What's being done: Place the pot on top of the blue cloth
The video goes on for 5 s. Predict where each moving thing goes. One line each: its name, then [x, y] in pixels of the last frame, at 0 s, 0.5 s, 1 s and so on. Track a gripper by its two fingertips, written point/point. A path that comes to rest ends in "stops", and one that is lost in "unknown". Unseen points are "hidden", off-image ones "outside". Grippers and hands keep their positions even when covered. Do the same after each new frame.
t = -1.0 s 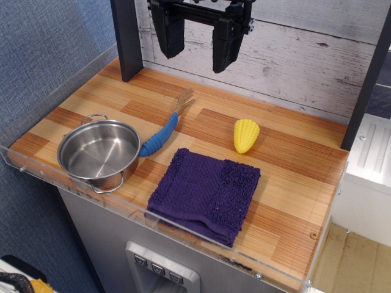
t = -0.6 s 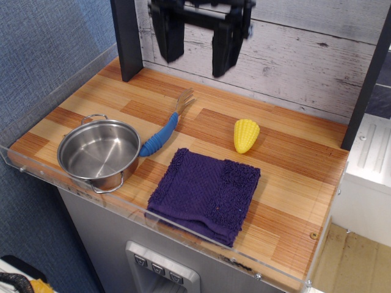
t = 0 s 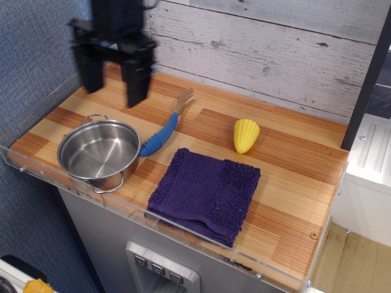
steel pot: [100, 154] [100, 154] [100, 154] [110, 149] [113, 147] [110, 158] [110, 158] [111, 158] [114, 157] [105, 155] [115, 146]
blue-handled fork: [167, 127] [167, 127] [167, 127] [165, 124] [165, 123] [162, 125] [159, 125] [159, 125] [159, 125] hidden [153, 128]
dark blue cloth: [205, 194] [205, 194] [205, 194] [205, 194] [205, 194] [205, 194] [205, 194] [205, 194] [203, 193] [192, 186] [192, 186]
black gripper: [92, 90]/[136, 105] [65, 122]/[110, 137] [84, 136]/[126, 150] [102, 149]/[140, 164] [106, 151]/[144, 165] [98, 139]/[138, 151] [95, 127]/[136, 137] [121, 143]/[160, 155] [141, 164]/[172, 176] [132, 157]/[141, 160] [121, 128]/[129, 131]

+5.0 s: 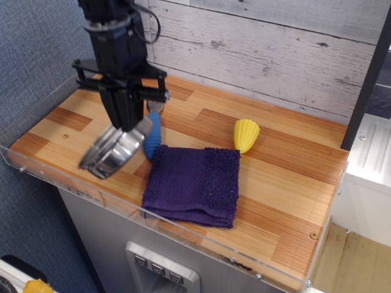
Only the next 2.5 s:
steel pot: [115, 146] [151, 147] [183, 161] [186, 163] stops
black gripper: [121, 128]/[129, 131] [163, 134]/[171, 136] [213, 172]/[222, 176] [214, 184]/[226, 189] [179, 115]/[217, 125] [155, 74]/[205, 84]

